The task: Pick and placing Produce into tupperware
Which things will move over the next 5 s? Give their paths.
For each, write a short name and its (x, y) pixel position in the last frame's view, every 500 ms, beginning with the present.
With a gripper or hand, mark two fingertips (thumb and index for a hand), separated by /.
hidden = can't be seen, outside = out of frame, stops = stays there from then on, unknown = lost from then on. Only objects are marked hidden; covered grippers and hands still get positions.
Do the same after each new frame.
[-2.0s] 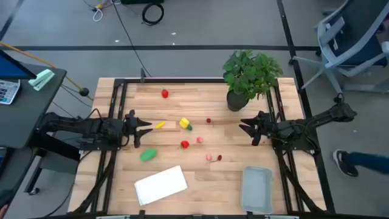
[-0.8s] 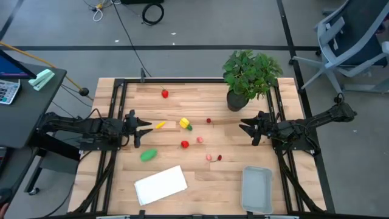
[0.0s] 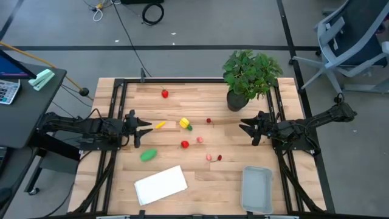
robot's left gripper: (152, 125)/(153, 130) (152, 125)/(153, 130) (153, 124)/(154, 129) (153, 123)/(154, 128) (153, 118)/(154, 123) (151, 113)/(152, 117) (149, 106)/(150, 109) (144, 85)/(147, 89) (150, 67)/(156, 70) (152, 79)/(152, 85) (159, 87)/(157, 91)
robot's right gripper: (239, 125)/(240, 120) (239, 125)/(240, 120) (239, 124)/(240, 120) (240, 121)/(241, 118) (237, 123)/(239, 121) (237, 124)/(238, 123) (238, 120)/(240, 119) (242, 111)/(244, 111) (239, 115)/(241, 114) stops

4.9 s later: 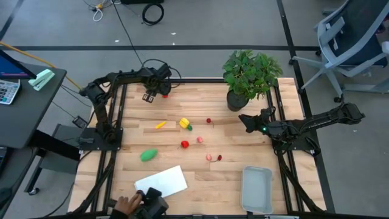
red strawberry: (165, 94) (165, 94) (165, 93) (165, 93) (167, 91) (177, 91) (197, 112) (219, 144) (242, 167) (248, 175) (248, 175)
human hand: (140, 203)/(140, 195) (145, 202)/(146, 194) (147, 201)/(149, 194) (145, 202)/(146, 194) (142, 203)/(143, 195) (145, 208)/(145, 200) outside outside outside outside outside
robot's left gripper: (157, 88)/(155, 92) (166, 84)/(163, 89) (165, 84)/(163, 88) (165, 85)/(163, 89) (162, 85)/(162, 86) (169, 80)/(169, 80) (193, 109)/(193, 109) (212, 136)/(212, 136) (243, 157)/(243, 157) (247, 168)/(247, 168) (247, 166)/(246, 167)

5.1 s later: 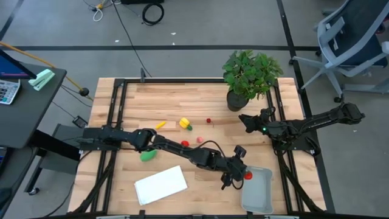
red strawberry: (248, 175) (257, 182) (258, 189) (257, 189) stops
robot's left gripper: (247, 166)/(246, 168) (245, 149)/(244, 153) (213, 111)/(212, 116) (180, 81)/(181, 85) (163, 66)/(165, 68) (140, 68)/(141, 69) (133, 70)/(133, 70) (142, 73)/(143, 74) (163, 115)/(163, 116) (154, 123)/(154, 124) (152, 124)/(152, 125)
robot's right gripper: (238, 116)/(241, 115) (239, 116)/(241, 114) (241, 111)/(244, 110) (238, 121)/(237, 117) (213, 139)/(214, 132) (212, 146)/(214, 138) (213, 159)/(216, 153) (214, 163)/(218, 157) (216, 163)/(220, 157) (217, 160)/(220, 153) (217, 161)/(219, 154)

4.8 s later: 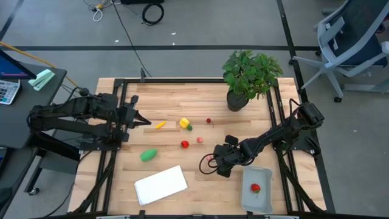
robot's right gripper: (218, 160)/(219, 153) (215, 163)/(217, 155) (215, 164)/(216, 157) (214, 164)/(215, 160) (212, 159)/(212, 159) (217, 154)/(217, 154) (244, 178)/(244, 178) (252, 182)/(253, 182) (251, 182)/(255, 179) (226, 171)/(229, 167) (221, 132)/(224, 128)

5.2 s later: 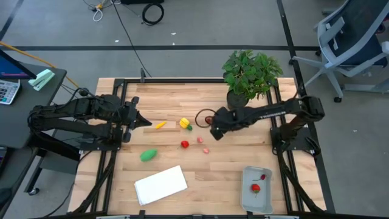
dark red cherry: (208, 120) (208, 120) hidden hidden hidden hidden (227, 139) hidden hidden hidden (251, 182)
robot's right gripper: (221, 126)/(224, 124) (214, 125)/(217, 122) (212, 125)/(216, 122) (212, 126)/(215, 123) (211, 124)/(214, 122) (211, 123)/(211, 122) (239, 147)/(239, 147) (266, 182)/(266, 182) (252, 176)/(255, 173) (237, 183)/(240, 180) (214, 158)/(216, 152)

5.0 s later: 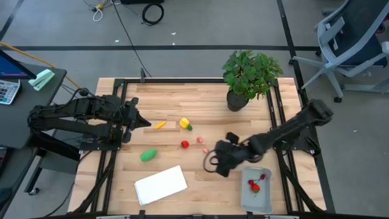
small pink fruit: (206, 150) hidden hidden hidden hidden hidden hidden hidden (254, 178) stops
robot's right gripper: (214, 158)/(216, 152) (206, 152)/(208, 147) (205, 154)/(207, 148) (203, 153)/(205, 147) (203, 149)/(204, 147) (240, 169)/(241, 168) (253, 175)/(254, 173) (247, 172)/(251, 168) (215, 148)/(218, 143) (205, 143)/(207, 139) (200, 144)/(202, 138)

